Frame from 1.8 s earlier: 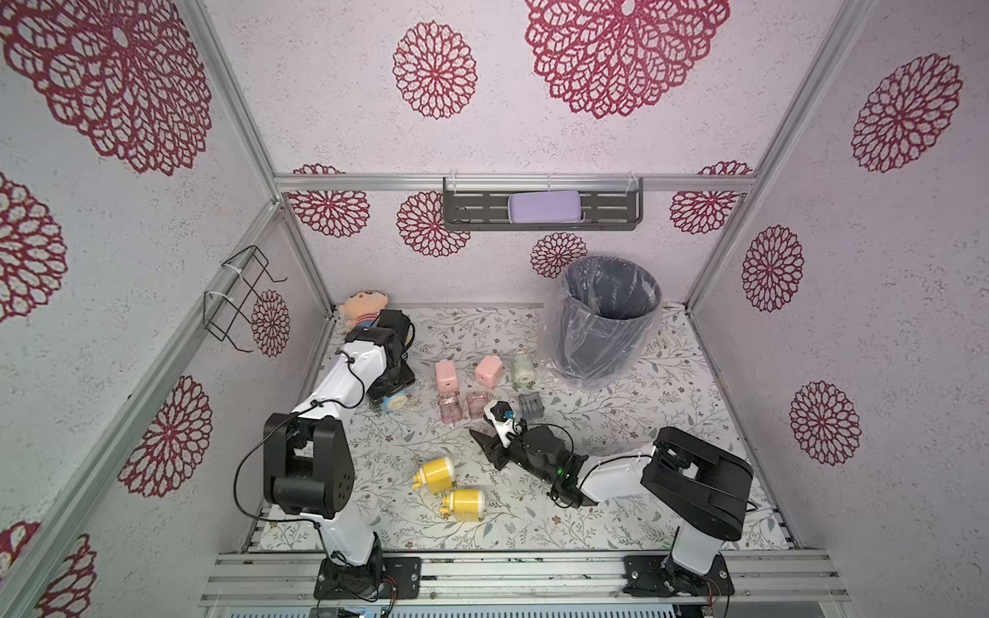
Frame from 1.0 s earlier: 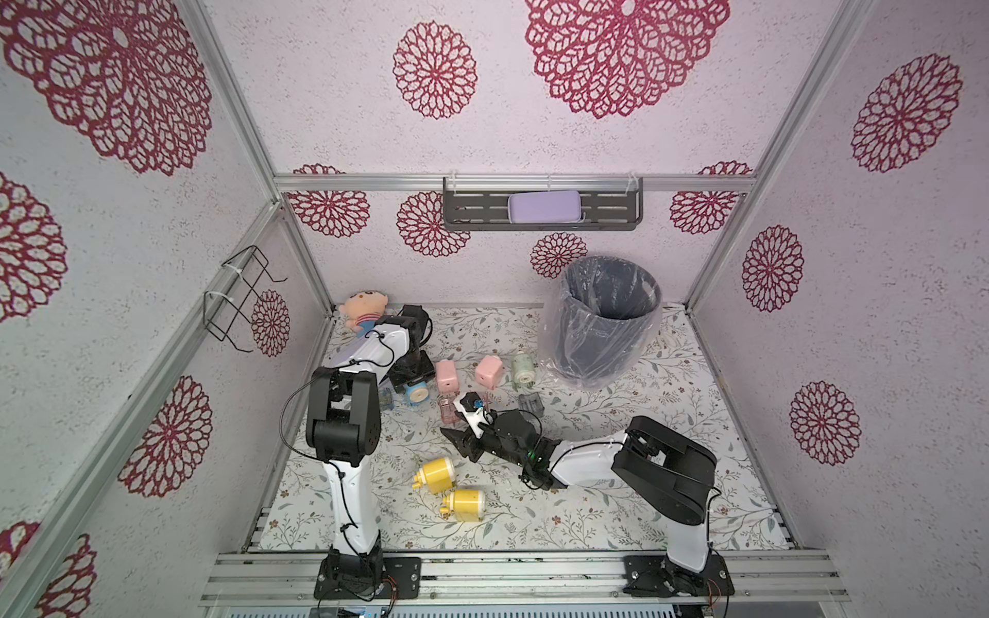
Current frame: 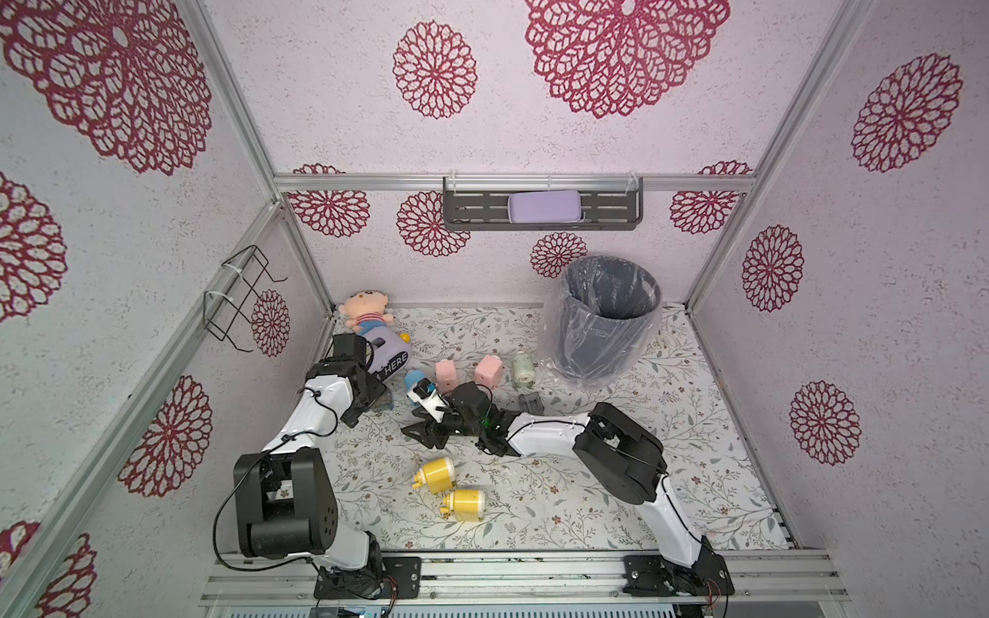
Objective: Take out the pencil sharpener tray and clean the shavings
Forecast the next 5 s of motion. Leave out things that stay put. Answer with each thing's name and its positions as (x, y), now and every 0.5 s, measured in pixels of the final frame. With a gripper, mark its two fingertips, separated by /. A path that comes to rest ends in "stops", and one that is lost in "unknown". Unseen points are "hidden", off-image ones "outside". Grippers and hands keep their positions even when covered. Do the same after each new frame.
translucent blue shavings tray: (380, 399) (380, 399) (380, 399) (381, 400) (383, 403) (385, 404) (385, 405) (385, 405) (394, 418) (397, 427) (396, 431)
purple tissue box with lettering: (383, 352) (383, 351) (382, 348) (388, 342) (389, 340) (389, 340) (389, 340) (399, 337) stops
robot's left gripper: (354, 416)/(374, 394) (355, 415)/(373, 391) (362, 402)/(378, 379) (373, 403)/(389, 383) (385, 411)/(403, 392) (372, 411)/(395, 387) (371, 391)/(382, 381) (382, 394)/(389, 389) (397, 406)/(405, 401) (393, 411)/(406, 402) (372, 401)/(388, 387)

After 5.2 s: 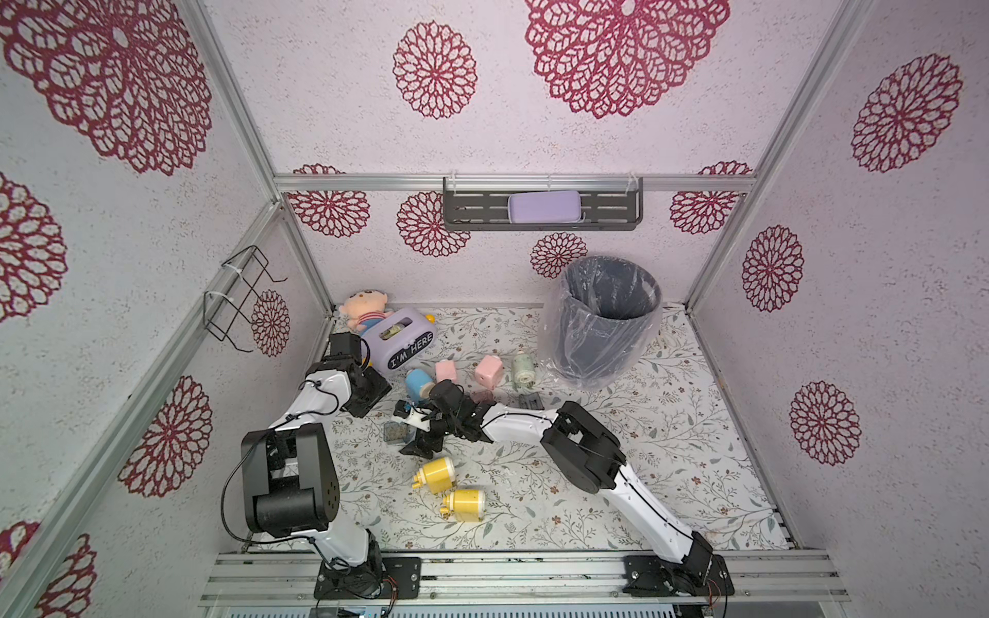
translucent blue shavings tray: (396, 431) (394, 433) (394, 434) (409, 430) (442, 387) (518, 336) (614, 277) (622, 266) (617, 266) (605, 289) (600, 290)
robot's left gripper: (371, 405)/(386, 390) (365, 404)/(380, 388) (365, 404)/(379, 388) (352, 397)/(372, 373) (355, 400)/(383, 369) (421, 403)/(456, 384) (441, 402)/(476, 386) stops
robot's right gripper: (401, 452)/(407, 424) (394, 452)/(401, 418) (397, 447)/(401, 427) (408, 443)/(416, 422) (432, 395)/(446, 376) (510, 347)/(531, 337) (591, 267)/(611, 277) (598, 268)/(595, 292) (616, 250)/(603, 274) (610, 261)/(596, 283) (601, 272)/(588, 294)

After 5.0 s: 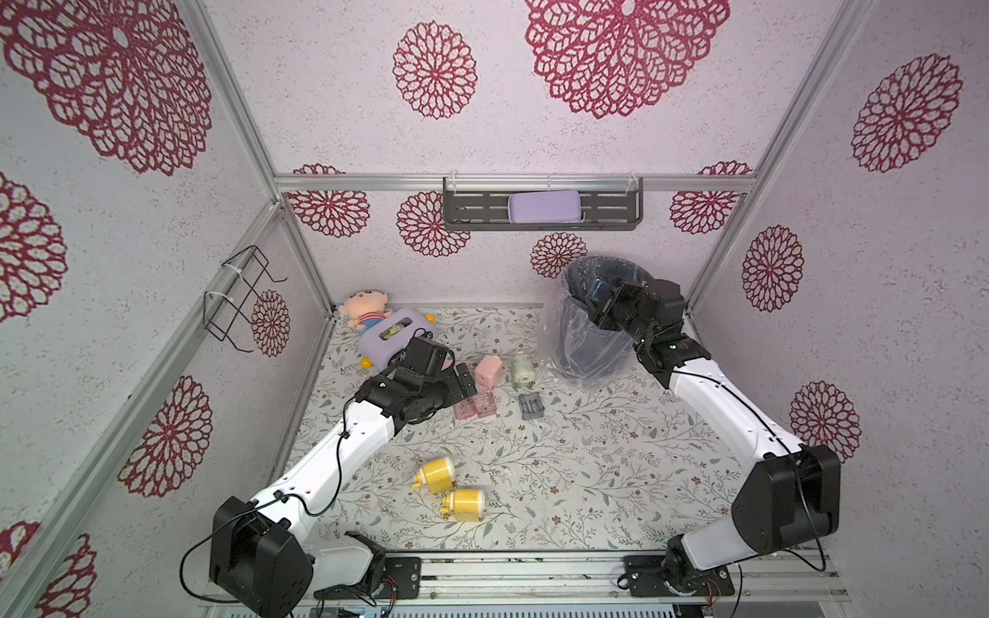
translucent blue shavings tray: (600, 290) (598, 281) (595, 283) (580, 281) (526, 315) (445, 408) (432, 416) (428, 416) (428, 416) hidden hidden
robot's left gripper: (438, 398)/(473, 381) (434, 394)/(470, 378) (430, 395)/(467, 378) (410, 394)/(448, 375) (386, 413)/(421, 389) (359, 423)/(390, 392) (354, 434)/(385, 401) (366, 447)/(394, 413) (372, 467)/(397, 426) (398, 490)/(420, 447) (422, 486)/(443, 449)
robot's right gripper: (601, 272)/(588, 294) (599, 273)/(586, 295) (598, 273)/(586, 294) (589, 250)/(583, 273) (515, 304)/(527, 307) (444, 419)/(461, 408) (425, 433)/(443, 421) (419, 425)/(440, 411) (421, 435)/(451, 412) (478, 415)/(510, 396) (502, 420)/(534, 403)

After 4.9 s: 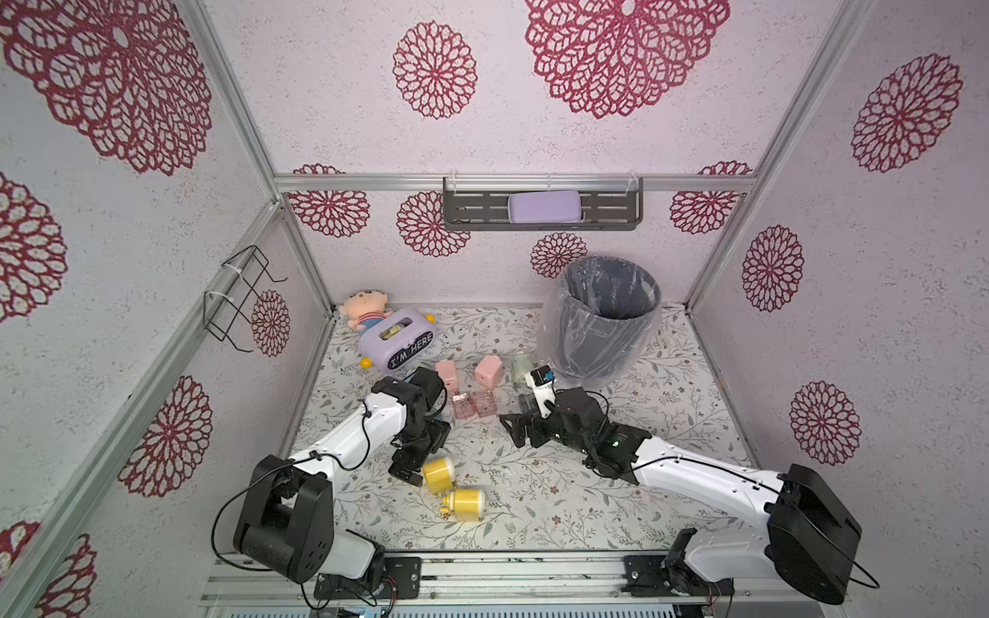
yellow pencil sharpener: (434, 473) (434, 473) (434, 473) (435, 473) (436, 474) (441, 472) (441, 464) (434, 449) (428, 448) stops
translucent yellow shavings tray: hidden hidden hidden hidden hidden hidden (452, 468) (445, 454) (440, 454) stops
robot's left gripper: (421, 486)/(441, 448) (427, 491)/(448, 455) (430, 488)/(450, 451) (423, 488)/(442, 451) (426, 491)/(446, 455) (433, 485)/(446, 458) (433, 475)/(441, 457) (423, 457)/(431, 438) (417, 457)/(426, 437) stops
robot's right gripper: (501, 418)/(533, 402) (503, 422)/(534, 405) (500, 427)/(530, 409) (503, 430)/(533, 412) (504, 429)/(533, 410) (504, 430)/(533, 411) (506, 434)/(534, 414) (484, 452)/(509, 424) (451, 476)/(470, 439) (435, 468)/(447, 441) (430, 466)/(440, 445)

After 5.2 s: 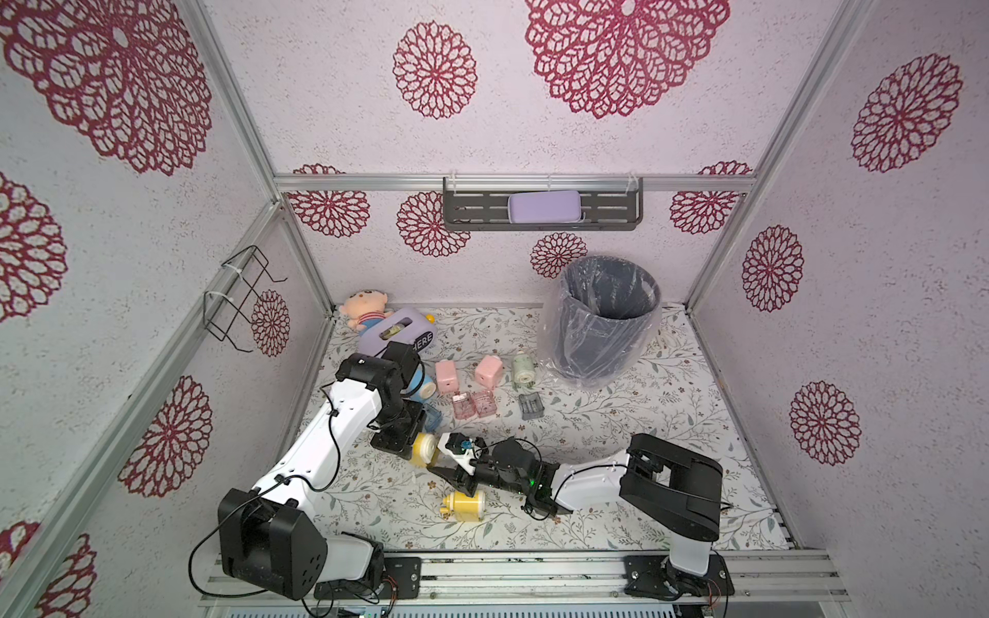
translucent yellow shavings tray: (431, 453) (431, 453) (434, 451) (435, 451) (437, 450) (437, 450) (439, 450) (440, 450) (453, 446) (464, 443) (472, 438)
robot's left gripper: (409, 457)/(417, 437) (409, 457)/(418, 437) (408, 452)/(418, 432) (411, 450)/(422, 431) (408, 448)/(419, 429) (410, 447)/(421, 428) (411, 446)/(422, 428) (411, 447)/(422, 428) (397, 448)/(408, 430) (391, 456)/(401, 440) (390, 464)/(407, 438)
robot's right gripper: (430, 467)/(439, 446) (428, 467)/(437, 446) (429, 465)/(439, 445) (436, 466)/(445, 446) (438, 468)/(448, 447) (431, 468)/(443, 443) (430, 468)/(444, 441) (432, 463)/(442, 444) (448, 466)/(458, 447) (462, 455)/(473, 439) (466, 456)/(478, 440)

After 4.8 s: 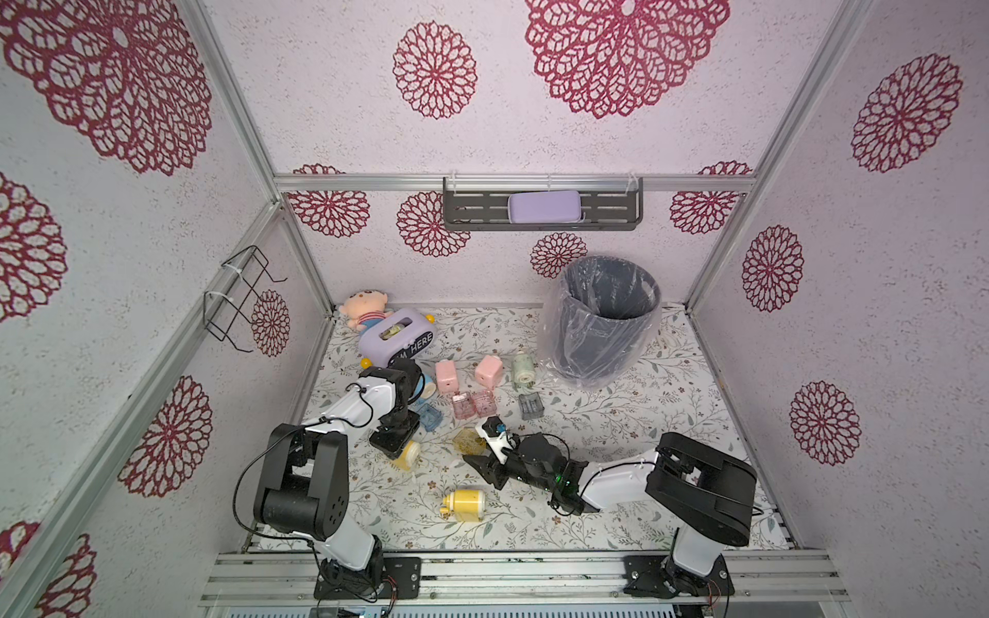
translucent yellow shavings tray: (470, 442) (476, 433) (533, 341) (592, 280) (600, 275) (606, 272) (605, 284) (606, 284) (606, 287) (607, 256) (549, 321)
robot's left gripper: (393, 457)/(404, 441) (383, 462)/(405, 427) (389, 427)/(417, 392) (397, 419)/(426, 386) (398, 420)/(427, 387) (399, 420)/(427, 386) (399, 422)/(427, 388) (399, 422)/(427, 388) (399, 422)/(427, 388) (391, 420)/(420, 385) (375, 424)/(405, 389)
robot's right gripper: (465, 456)/(477, 441) (469, 446)/(482, 431) (518, 359)/(536, 350) (582, 274)/(599, 280) (593, 262)/(594, 282) (607, 258)/(597, 278) (609, 272)/(598, 291) (610, 274)/(599, 292) (611, 271)/(599, 290) (608, 242)/(601, 262) (535, 309)/(545, 317)

